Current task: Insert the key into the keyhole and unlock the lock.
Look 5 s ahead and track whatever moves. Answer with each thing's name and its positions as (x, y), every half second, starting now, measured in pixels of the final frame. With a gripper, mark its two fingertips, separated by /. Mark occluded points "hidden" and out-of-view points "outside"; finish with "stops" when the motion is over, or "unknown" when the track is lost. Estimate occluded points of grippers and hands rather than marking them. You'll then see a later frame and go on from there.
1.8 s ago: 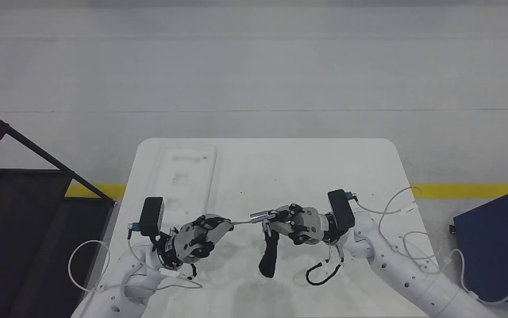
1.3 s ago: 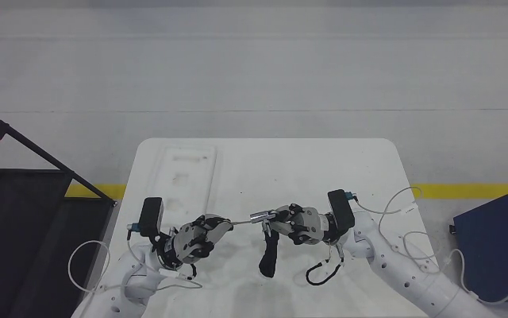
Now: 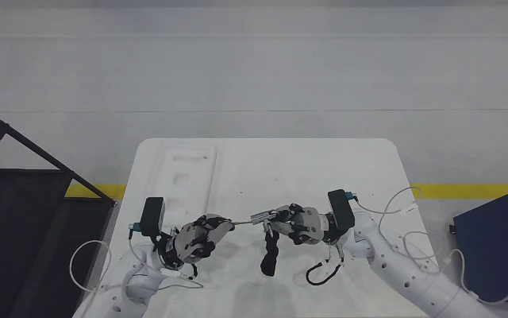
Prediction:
robot's left gripper: (231, 220)/(231, 221) (230, 217)/(230, 218) (232, 218)/(232, 219) (238, 220)/(238, 220) (241, 221)/(241, 221) (243, 221)/(243, 222) (255, 222)/(255, 222) (249, 219)/(252, 231) (221, 193)/(235, 265) (224, 198)/(233, 267) (237, 211)/(242, 243)

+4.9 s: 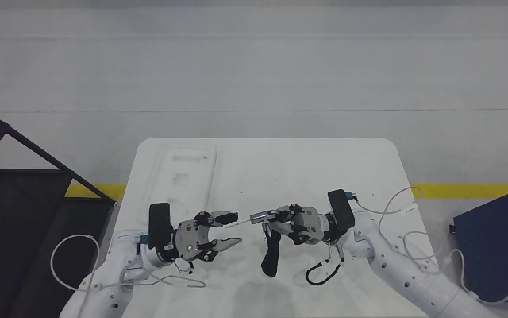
silver key: (241, 223) (243, 227) (245, 230) (243, 232) (242, 232) (241, 231) (240, 232) (237, 234) (237, 232) stops
robot's left gripper: (236, 211)/(241, 243) (242, 229)/(242, 232) (249, 232)/(249, 233) (245, 234)/(245, 235) (244, 225)/(246, 244) (232, 211)/(241, 275) (218, 196)/(210, 246) (236, 207)/(195, 189) (245, 229)/(207, 206) (242, 225)/(230, 217) (243, 228)/(232, 221)

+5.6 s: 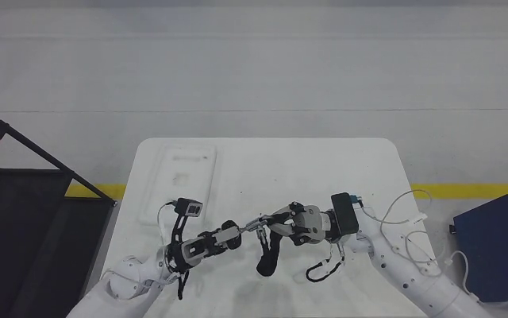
silver key: (238, 231) (242, 230) (245, 214) (244, 200) (237, 199) (229, 198) (231, 197) (243, 187) (264, 177) (288, 172) (307, 170)
black fabric-covered chain lock: (268, 246) (271, 243) (271, 232) (273, 219) (269, 219) (264, 219) (264, 223) (264, 221) (271, 219) (279, 217) (287, 216)
robot's left gripper: (241, 229)/(240, 229) (245, 231)/(244, 232) (243, 223)/(220, 245) (235, 215)/(227, 263) (256, 215)/(254, 269) (267, 216)/(266, 265) (270, 240)/(270, 240) (265, 236)/(265, 237) (252, 241)/(252, 241) (238, 234)/(238, 234) (253, 232)/(253, 232)
robot's right gripper: (267, 221)/(267, 220) (267, 222)/(267, 220) (279, 205)/(279, 204) (272, 185)/(272, 184) (261, 184)/(261, 183) (258, 187)/(258, 186) (261, 188)/(261, 187) (267, 182)/(267, 181) (303, 162)/(303, 162) (329, 162)/(329, 161) (327, 166)/(327, 166)

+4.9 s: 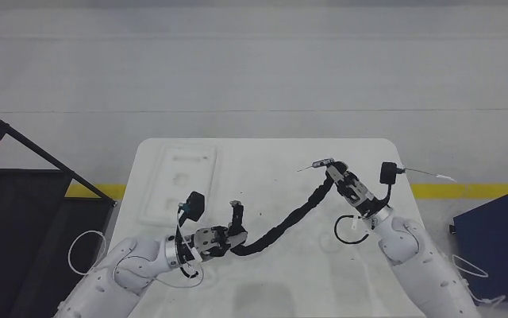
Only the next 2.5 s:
silver key: (306, 168) (310, 177) (311, 182) (308, 176) (309, 167) (314, 160)
robot's left gripper: (248, 233)/(248, 233) (262, 229)/(262, 229) (258, 211)/(273, 239) (265, 182)/(285, 228) (182, 162)/(200, 219) (162, 173)/(166, 244)
robot's right gripper: (328, 164)/(328, 164) (327, 171)/(327, 171) (327, 174)/(327, 173) (322, 172)/(323, 172) (310, 174)/(332, 168) (305, 198)/(327, 176)

